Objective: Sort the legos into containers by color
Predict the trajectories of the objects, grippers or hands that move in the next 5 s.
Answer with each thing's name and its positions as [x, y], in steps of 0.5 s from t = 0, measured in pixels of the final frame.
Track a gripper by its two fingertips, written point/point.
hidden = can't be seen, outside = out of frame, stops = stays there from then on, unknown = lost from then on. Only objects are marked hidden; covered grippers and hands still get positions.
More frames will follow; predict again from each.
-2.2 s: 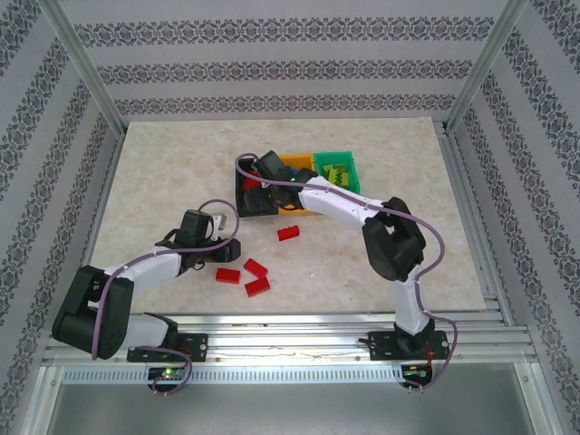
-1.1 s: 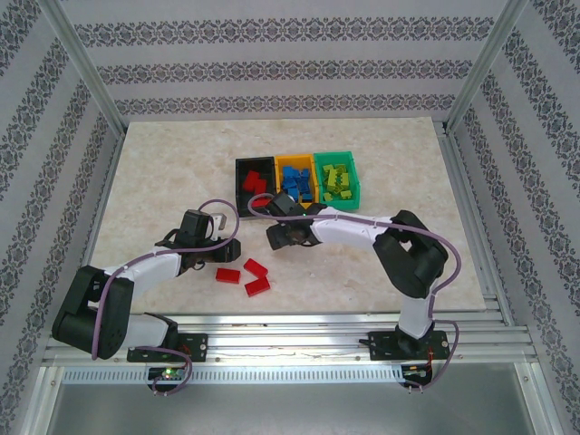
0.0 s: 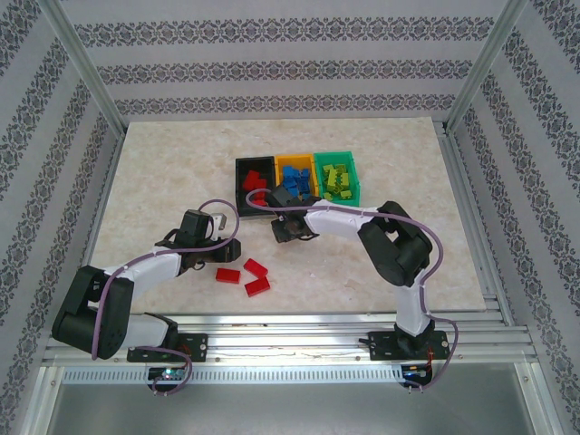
red lego brick: [256, 268] [256, 268] [256, 268] [256, 268] [256, 268] [256, 268] hidden hidden [265, 227] [260, 180] [262, 186]
robot's right gripper: [282, 232]/[293, 229] [280, 223]/[286, 221] [258, 197]/[264, 196] [246, 189]/[264, 185] [252, 230]/[269, 223] [249, 265]/[265, 254] [251, 275]/[266, 264] [259, 268]/[267, 262] [264, 238]/[272, 234] [258, 185]/[266, 183] [257, 174]/[269, 172]

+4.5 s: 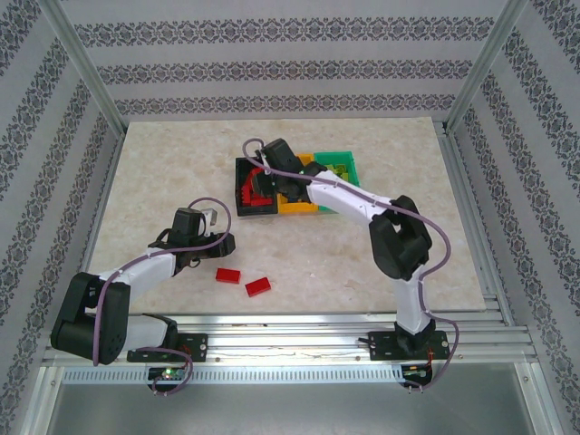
red lego brick: [257, 286] [257, 286] [257, 286] [257, 286] [257, 286] [257, 286] [257, 286] [257, 286] [259, 261] [261, 229] [256, 189]
robot's right gripper: [258, 184]/[266, 182] [257, 174]/[269, 172] [260, 187]/[275, 183] [269, 220]/[285, 213] [267, 262]/[281, 251] [268, 275]/[280, 258] [259, 286]/[268, 264] [254, 297]/[262, 273] [253, 286]/[256, 278] [260, 258]/[265, 252] [252, 184]/[259, 181]

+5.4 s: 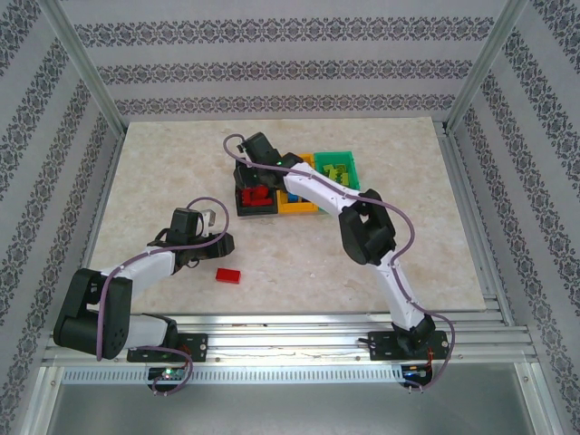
red lego brick: [227, 275] [227, 275] [227, 275] [227, 275] [230, 269] [245, 234] [259, 191] [260, 178] stops
robot's left gripper: [216, 245]/[231, 243] [216, 245]/[231, 243] [211, 244]/[226, 241] [205, 245]/[219, 240] [206, 245]/[220, 240] [207, 245]/[220, 239] [208, 245]/[221, 240] [208, 245]/[221, 239] [208, 245]/[221, 239] [208, 245]/[221, 239] [205, 239]/[219, 233]
robot's right gripper: [241, 177]/[254, 174] [247, 195]/[263, 188] [231, 267]/[244, 251] [229, 285]/[239, 268] [230, 279]/[234, 271] [240, 242]/[246, 235] [259, 190]/[268, 188] [258, 176]/[268, 176] [258, 182]/[275, 181] [293, 206]/[312, 200] [365, 197]/[393, 198]

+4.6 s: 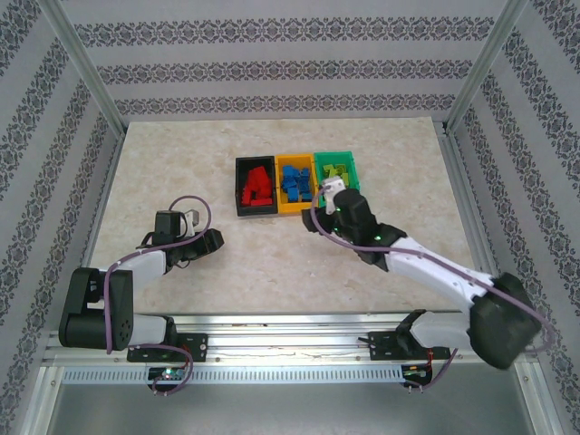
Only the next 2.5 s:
robot's left gripper: [208, 245]/[221, 239] [204, 232]/[218, 226] [176, 217]/[200, 205] [145, 221]/[174, 207] [151, 215]/[181, 207] [162, 206]/[192, 203]
robot's right gripper: [306, 209]/[326, 203] [377, 196]/[408, 202] [391, 203]/[423, 210] [385, 197]/[418, 202] [379, 200]/[410, 203] [378, 200]/[409, 203]

